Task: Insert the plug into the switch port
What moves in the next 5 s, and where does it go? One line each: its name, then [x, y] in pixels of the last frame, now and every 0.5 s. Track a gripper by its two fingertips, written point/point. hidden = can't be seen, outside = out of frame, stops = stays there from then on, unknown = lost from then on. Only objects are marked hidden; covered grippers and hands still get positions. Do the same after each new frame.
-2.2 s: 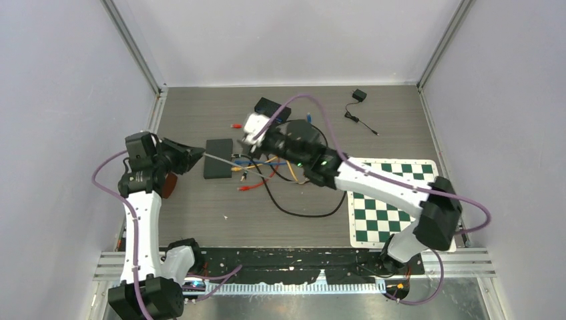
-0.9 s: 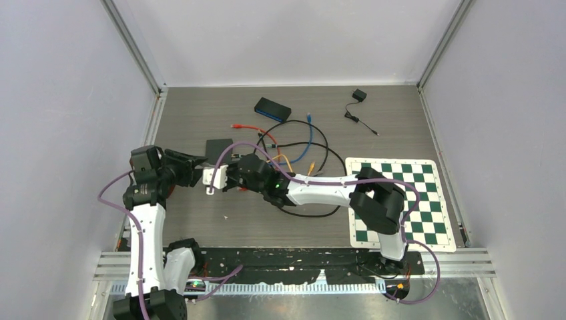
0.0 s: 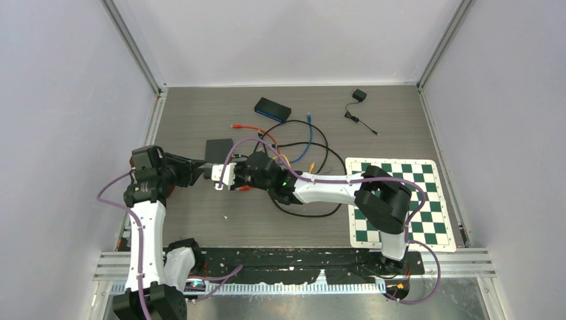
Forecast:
grey ethernet cable: [267, 177] [268, 177] [268, 178] [268, 179] [268, 178] [270, 177] [285, 166] stops
robot's left gripper: [202, 168]/[203, 161] [204, 168]/[204, 166] [205, 169]/[205, 167] [205, 170]/[205, 169] [205, 172]/[205, 170] [194, 180]/[200, 156] [190, 161]/[209, 144] [193, 151]/[211, 137] [201, 155]/[216, 143] [198, 155]/[211, 142] [203, 155]/[214, 143]
robot's right gripper: [224, 167]/[224, 165] [223, 171]/[224, 163] [218, 173]/[218, 165] [215, 173]/[215, 169] [214, 172]/[214, 169] [223, 165]/[223, 162] [240, 139]/[241, 136] [236, 145]/[237, 143] [241, 146]/[242, 144] [245, 145]/[246, 143] [245, 151]/[246, 148]

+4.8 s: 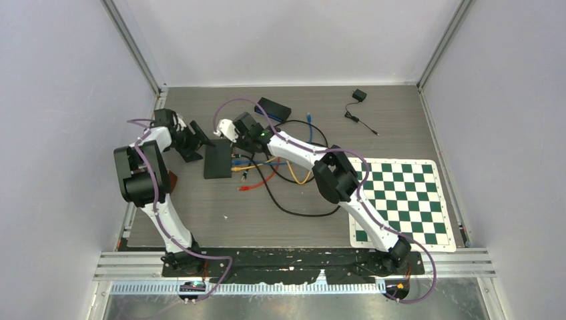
flat dark network switch: [218, 158] [215, 162] [213, 165] [210, 167] [210, 168] [213, 169] [215, 170] [219, 172] stops
grey ethernet cable: [285, 164] [284, 168] [283, 171] [283, 174] [285, 177] [287, 179] [289, 181] [293, 185] [293, 186] [292, 189] [291, 192]
black ethernet cable: [293, 150] [291, 153] [290, 156] [289, 158] [288, 160] [289, 161] [289, 162] [290, 165] [291, 165] [290, 167] [289, 170]
black ethernet cable: [296, 179] [294, 180] [292, 181] [290, 182] [290, 184] [291, 185] [292, 187] [294, 189] stops
red ethernet cable: [257, 157] [257, 158] [257, 158] [257, 159] [256, 162] [256, 163] [256, 163] [256, 166] [255, 168] stops
blue ethernet cable: [278, 147] [275, 150] [272, 153] [270, 156] [268, 159] [268, 161] [269, 162] [271, 166] [270, 167] [269, 171] [268, 174]
yellow ethernet cable: [275, 169] [272, 173] [270, 177] [268, 180] [266, 182] [267, 184] [269, 187] [273, 193] [273, 195] [272, 197] [270, 200]
robot's left gripper: [202, 157]/[214, 145] [204, 155]/[215, 144] [203, 156]/[213, 147] [203, 157]/[214, 148] [204, 158]/[215, 150] [207, 157]/[218, 150] [209, 159]/[219, 153] [215, 161]/[224, 156] [216, 162]/[225, 157] [216, 163]/[226, 159] [222, 166]/[231, 163]
robot's right gripper: [247, 146]/[247, 144] [238, 156]/[238, 154] [235, 162]/[236, 160] [235, 164]/[236, 162] [234, 168]/[235, 166] [235, 168]/[236, 166] [236, 170]/[237, 168] [240, 174]/[242, 171] [241, 174]/[242, 172] [241, 178]/[242, 176] [241, 181]/[243, 178]

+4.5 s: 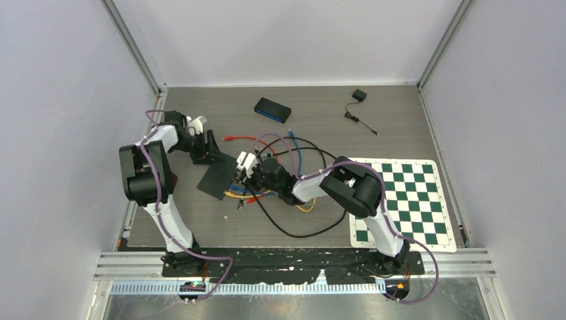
grey ethernet cable: [292, 188] [291, 192] [290, 195] [288, 196] [291, 204] [292, 206] [292, 205] [289, 195] [287, 188] stops
black ethernet cable: [290, 167] [289, 170] [289, 172] [287, 175] [288, 179] [288, 179] [288, 179] [285, 173] [280, 167] stops
black ethernet cable: [294, 192] [293, 193] [292, 195] [290, 199] [292, 203] [293, 203] [293, 203] [290, 199] [287, 193] stops
blue ethernet cable: [269, 171] [268, 174] [267, 176] [265, 179] [270, 183] [272, 185] [272, 183] [270, 176] [268, 170] stops
yellow ethernet cable: [272, 197] [271, 200] [269, 202] [265, 204] [270, 206] [272, 207] [272, 206] [269, 197] [265, 189] stops
robot's left gripper: [216, 163]/[226, 159] [221, 165]/[231, 162] [221, 165]/[231, 163] [219, 161]/[228, 160] [217, 165]/[226, 160] [216, 169]/[225, 162] [218, 168]/[224, 164] [214, 160]/[218, 157] [202, 157]/[211, 151] [198, 152]/[212, 145] [192, 166]/[216, 161]
robot's right gripper: [240, 177]/[242, 175] [242, 181]/[243, 178] [240, 183]/[242, 181] [237, 179]/[239, 177] [238, 182]/[243, 175] [246, 185]/[249, 179] [249, 183]/[250, 181] [244, 174]/[244, 173] [230, 166]/[235, 159] [257, 137]/[268, 126] [313, 138]/[323, 130]

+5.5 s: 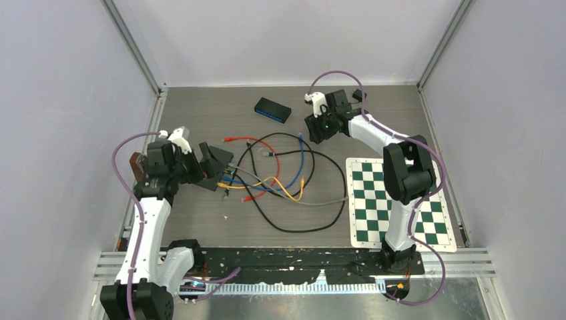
black ethernet cable: [276, 165] [276, 165] [276, 165] [276, 165] [276, 159] [278, 149] [279, 139] [283, 117] [290, 83] [299, 55] [297, 51]
blue ethernet cable: [267, 169] [267, 169] [267, 169] [267, 169] [267, 168] [267, 166] [266, 165] [264, 161] stops
yellow ethernet cable: [264, 187] [264, 187] [264, 187] [264, 187] [263, 184] [261, 179] [260, 174] [259, 169] [258, 162] [260, 171] [261, 174]
robot's left gripper: [201, 171]/[223, 165] [214, 175]/[233, 170] [219, 166]/[234, 160] [237, 153]/[248, 146] [240, 149]/[251, 143] [236, 155]/[247, 149] [234, 158]/[245, 153] [234, 159]/[245, 154] [234, 159]/[245, 154] [234, 159]/[244, 154] [234, 142]/[245, 135]
robot's right gripper: [311, 140]/[321, 134] [304, 142]/[315, 135] [283, 131]/[292, 121] [279, 139]/[287, 129] [281, 139]/[287, 131] [285, 132]/[286, 132] [296, 95]/[297, 94] [312, 67]/[313, 66] [320, 36]/[321, 36] outside outside

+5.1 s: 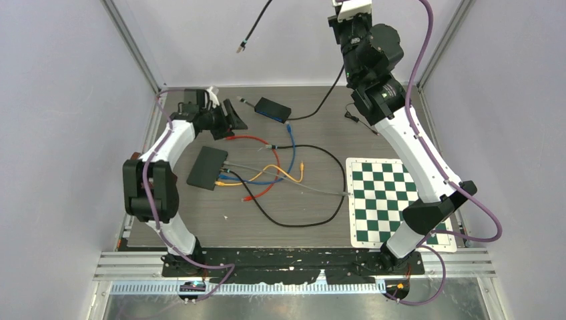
black ethernet cable: [297, 50] [288, 92] [290, 87] [292, 87] [294, 94] [292, 105] [287, 120] [282, 135] [282, 138] [285, 140] [287, 141]
robot's left gripper: [234, 134]/[246, 127] [239, 140]/[251, 131] [239, 143]/[251, 132] [245, 140]/[254, 128] [253, 138]/[257, 132] [246, 128]/[247, 127] [239, 106]/[241, 106] [246, 109]/[247, 110] [250, 117]/[251, 118] [249, 122]/[257, 126] [259, 124]/[265, 128]
robot's right gripper: [346, 1]/[347, 1] [329, 42]/[331, 42] [341, 36]/[342, 36] [342, 41]/[343, 41] [340, 47]/[341, 47] [341, 89]/[343, 89] [309, 93]/[323, 93] [259, 79]/[271, 77] [253, 94]/[256, 94] [263, 104]/[263, 103] [267, 107]/[267, 106]

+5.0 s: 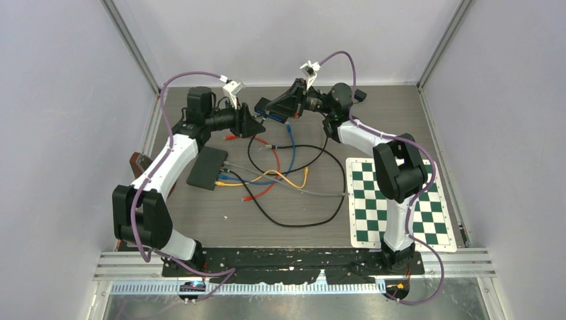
black ethernet cable: [287, 141] [288, 141] [288, 141] [288, 141] [287, 142] [287, 142] [287, 142] [274, 141] [262, 141] [237, 132] [230, 131]
robot's left gripper: [259, 124]/[265, 128] [267, 121]/[270, 124] [267, 119]/[270, 122] [267, 118]/[271, 121] [267, 116]/[271, 119] [267, 119]/[270, 122] [270, 119]/[270, 120] [243, 116]/[245, 116] [217, 120]/[218, 120] [181, 95]/[183, 95] [180, 93]/[181, 93]
robot's right gripper: [267, 107]/[267, 106] [270, 106]/[269, 105] [270, 107]/[269, 106] [270, 107]/[270, 106] [269, 111]/[269, 110] [270, 111]/[270, 110] [271, 110]/[271, 109] [290, 87]/[300, 85] [288, 97]/[301, 96] [288, 111]/[300, 111] [279, 122]/[290, 108]

